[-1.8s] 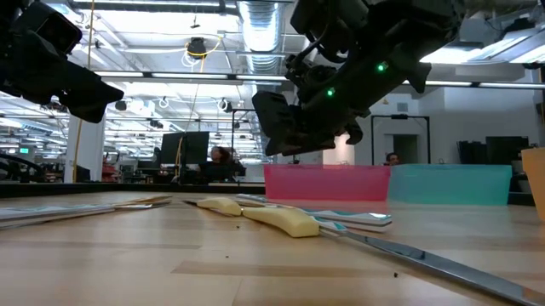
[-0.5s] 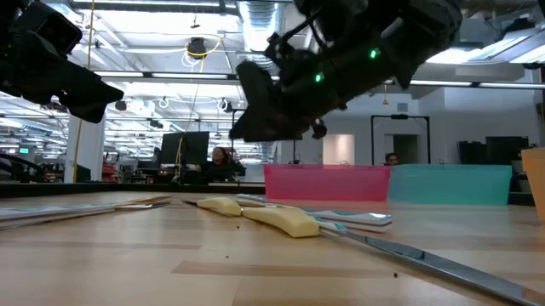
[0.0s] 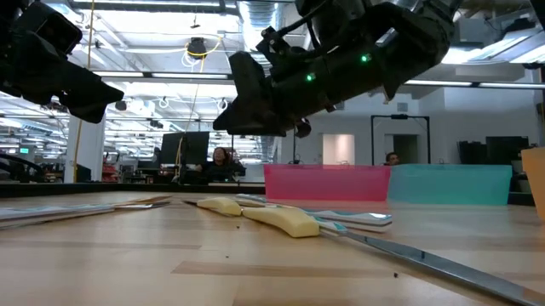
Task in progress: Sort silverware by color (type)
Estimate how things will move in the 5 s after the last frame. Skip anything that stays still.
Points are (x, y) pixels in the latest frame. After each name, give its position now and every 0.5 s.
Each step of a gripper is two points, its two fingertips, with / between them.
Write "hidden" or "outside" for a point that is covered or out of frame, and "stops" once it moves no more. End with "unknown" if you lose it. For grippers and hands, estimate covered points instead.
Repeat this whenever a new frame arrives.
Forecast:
robot's left gripper: (121, 96)/(102, 84) (121, 96)/(102, 84) (121, 96)/(102, 84) (121, 96)/(102, 84) (122, 96)/(104, 85) (122, 95)/(103, 85) (121, 95)/(102, 84) (114, 96)/(94, 80) (130, 3)/outside (126, 0)/outside (124, 43)/(122, 29)
robot's right gripper: (217, 123)/(232, 128) (219, 125)/(233, 131) (224, 88)/(237, 95) (248, 42)/(258, 52) (256, 46)/(266, 57) (275, 77)/(285, 87) (273, 76)/(284, 88) (287, 93)/(300, 104) (294, 98)/(308, 106) (274, 127)/(290, 133) (264, 133)/(281, 133)

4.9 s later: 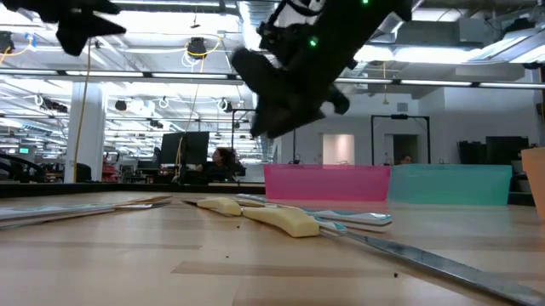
table knife with teal and white handle: (278, 203) (278, 203) (278, 203) (278, 203) (278, 203) (278, 203) (278, 203) (280, 203) (283, 203) (292, 202) (307, 152)
robot's left gripper: (126, 33)/(124, 18) (129, 55)/(123, 40) (126, 61)/(117, 45) (126, 62)/(117, 46) (126, 62)/(117, 47) (126, 63)/(117, 48) (125, 66)/(117, 52) stops
robot's right gripper: (259, 133)/(276, 134) (269, 138)/(286, 138) (273, 151)/(290, 150) (263, 157)/(280, 158) (249, 162)/(265, 163) (252, 173)/(268, 173) (251, 184)/(267, 183) (252, 191)/(268, 191) (264, 201)/(279, 200) (276, 205)/(279, 205) (266, 151)/(269, 152)

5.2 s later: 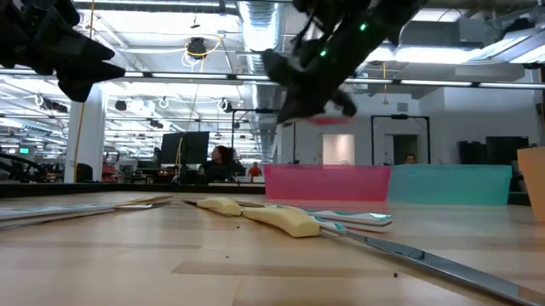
table knife with teal and white handle: (313, 120) (383, 120) (406, 149) (413, 159) (420, 176) hidden hidden hidden hidden hidden hidden
robot's left gripper: (124, 73)/(116, 59) (123, 76)/(115, 62) (126, 78)/(119, 65) (126, 79)/(120, 66) (125, 81)/(119, 69) (126, 82)/(121, 70) (126, 80)/(120, 68) (121, 79)/(110, 62) (125, 133)/(127, 123) (136, 169)/(146, 168) (138, 201)/(148, 205)
robot's right gripper: (280, 120)/(283, 121) (368, 125)/(370, 125) (401, 156)/(404, 155) (404, 160)/(407, 159) (420, 173)/(426, 172) (413, 177)/(420, 176) (390, 157)/(406, 154) (372, 70)/(386, 77) (379, 61)/(394, 70) (370, 81)/(387, 87) (368, 86)/(385, 91)

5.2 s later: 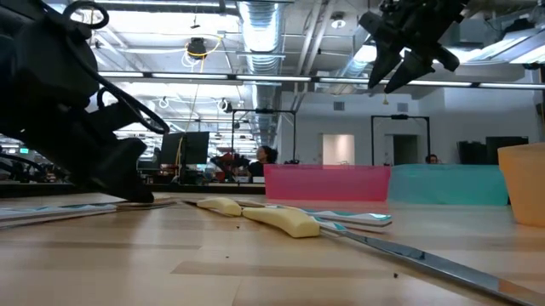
table knife with patterned white handle: (114, 205) (126, 201) (141, 133) (156, 64) (164, 5) (157, 3) (169, 5) (172, 6) (175, 7) (177, 8) (188, 11)
robot's left gripper: (138, 210)/(145, 212) (143, 199)/(143, 199) (177, 106)/(177, 106) (216, 41)/(216, 41) outside outside outside outside outside outside outside
robot's right gripper: (368, 85)/(385, 91) (368, 80)/(384, 87) (362, 61)/(378, 69) (358, 45)/(374, 56) (280, 7)/(297, 25) outside outside outside outside outside outside

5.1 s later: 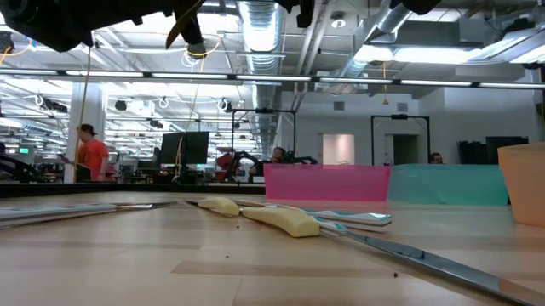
table knife with patterned white handle: (191, 12) (203, 15) (228, 31) (255, 72) (297, 102) (319, 132) hidden hidden hidden hidden hidden
robot's left gripper: outside outside (241, 13)/(242, 1) (237, 65)/(243, 50) (236, 70)/(242, 54) (236, 73)/(242, 56) (235, 78)/(241, 61) (235, 79)/(241, 63) (231, 81)/(236, 67) (198, 30)/(191, 10) (154, 59)/(140, 39)
robot's right gripper: outside outside outside/(252, 1) (265, 47)/(267, 48) (296, 81)/(297, 82) (309, 111)/(311, 110) (309, 155)/(310, 154) (306, 166)/(309, 164) (296, 140)/(305, 135) (322, 26)/(331, 31) outside

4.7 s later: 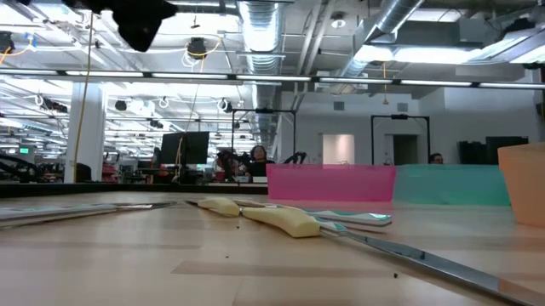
yellow-handled knife: (214, 206) (214, 206) (214, 206) (214, 206) (216, 205) (218, 175) (204, 69) hidden hidden hidden (200, 7)
yellow-handled knife: (274, 218) (274, 218) (274, 218) (274, 218) (330, 215) (372, 213) stops
table knife with teal and white handle: (413, 256) (413, 256) (413, 256) (413, 256) (451, 235) (478, 221) stops
table knife with teal and white handle: (319, 214) (319, 214) (319, 214) (319, 214) (340, 210) (355, 207) stops
table knife with teal and white handle: (75, 211) (75, 211) (75, 211) (75, 211) (67, 212) (59, 213) stops
robot's left gripper: (174, 9)/outside (160, 88)/(152, 76) (199, 139)/(183, 142) (214, 192)/(197, 199) (209, 220)/(201, 223) (209, 206)/(208, 207) (239, 48)/(238, 47) outside outside outside outside
robot's right gripper: outside/(357, 2) outside outside outside outside outside outside outside outside outside outside

